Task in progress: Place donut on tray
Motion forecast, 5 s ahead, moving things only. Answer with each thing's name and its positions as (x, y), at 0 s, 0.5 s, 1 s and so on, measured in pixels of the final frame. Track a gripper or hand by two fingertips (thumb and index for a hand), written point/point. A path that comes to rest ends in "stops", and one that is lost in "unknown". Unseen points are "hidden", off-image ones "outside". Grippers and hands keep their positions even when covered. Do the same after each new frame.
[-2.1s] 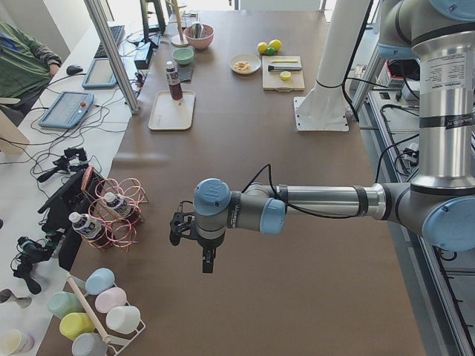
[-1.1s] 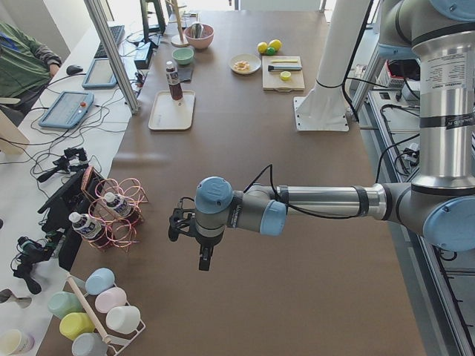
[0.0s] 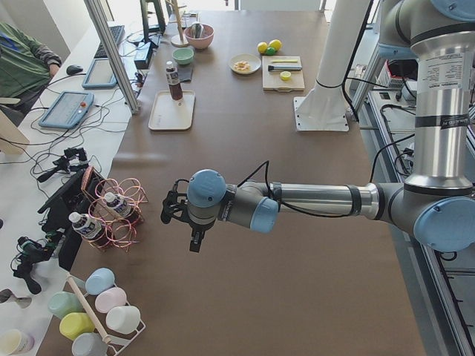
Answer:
cream plate: (245, 64) (245, 64) (245, 64) (245, 64) (244, 64) (243, 65) (242, 65) (235, 70) (227, 76) (218, 82) (216, 90)
golden glazed donut: (241, 66) (241, 66) (241, 66) (241, 66) (240, 66) (239, 67) (237, 67) (231, 72) (222, 78) (213, 85) (211, 94)
robot's left gripper: (196, 244)/(203, 218) (193, 234)/(200, 208) (192, 229)/(198, 203) (192, 227)/(198, 201) (192, 226)/(198, 200) (192, 226)/(198, 200) (192, 225)/(198, 199) (192, 224)/(198, 197) (193, 205)/(196, 179) (195, 165)/(195, 141) (198, 140)/(196, 118)
robot's right gripper: (227, 7)/(225, 1) (228, 16)/(228, 11) (232, 34)/(234, 29) (238, 50)/(240, 45) (240, 56)/(242, 52) (242, 58)/(243, 55) (243, 57)/(243, 57) (242, 57)/(242, 57) (233, 62)/(233, 62) (225, 73)/(226, 73) (228, 82)/(229, 82)

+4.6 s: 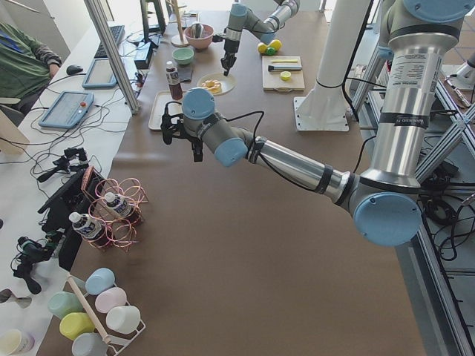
cream plate: (216, 84) (217, 92) (217, 101) (218, 108) (218, 111) (218, 112) (219, 112) (219, 112) (219, 112) (219, 110) (199, 110)
golden glazed donut: (212, 86) (211, 96) (211, 105) (211, 113) (212, 116) (212, 116) (213, 116) (213, 116) (213, 115) (213, 115) (195, 114)
robot's left gripper: (196, 158)/(195, 134) (199, 137)/(196, 115) (206, 130)/(203, 110) (213, 129)/(211, 110) (218, 134)/(218, 121) (219, 132)/(219, 123) (220, 129)/(220, 122) (222, 128)/(222, 122) (222, 125)/(222, 125) (222, 126)/(222, 125) (216, 123)/(216, 123)
robot's right gripper: (225, 75)/(226, 75) (229, 83)/(230, 83) (232, 91)/(233, 91) (231, 98)/(232, 98) (230, 98)/(231, 98) (230, 98)/(230, 97) (230, 98)/(231, 98) (230, 98)/(231, 97) (230, 98)/(231, 97) (228, 95)/(231, 94) (220, 88)/(229, 84)

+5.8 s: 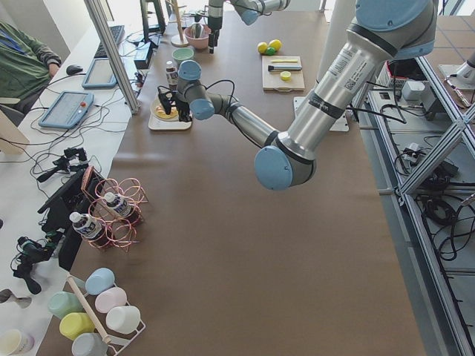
human hand on the right: (51, 74)/(54, 76) (46, 66)/(45, 68) (41, 57)/(37, 59) (39, 52)/(34, 54) (39, 48)/(34, 50) (39, 45)/(34, 46) stops
robot's left gripper: (181, 121)/(181, 121) (170, 118)/(170, 117) (170, 119)/(170, 119) (175, 120)/(174, 113) (182, 144)/(183, 128) (177, 195)/(185, 177) (183, 240)/(192, 217) (199, 260)/(204, 233) (211, 264)/(214, 237) (212, 254)/(216, 228) (214, 266)/(219, 240)
robot's right gripper: (212, 53)/(215, 46) (212, 33)/(212, 27) (213, 25)/(211, 18) (214, 23)/(212, 16) (215, 19)/(214, 13) (220, 10)/(219, 3) (228, 5)/outside (233, 5)/outside stops

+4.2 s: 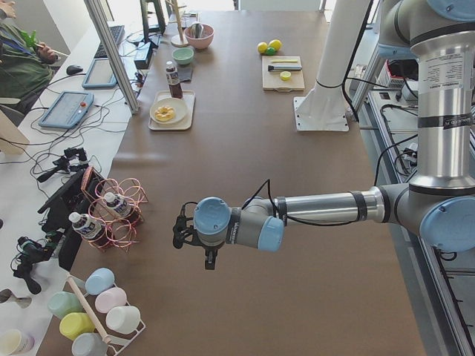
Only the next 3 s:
robot's left gripper: (211, 260)/(214, 233) (214, 261)/(219, 234) (214, 268)/(220, 242) (215, 271)/(220, 245) stops

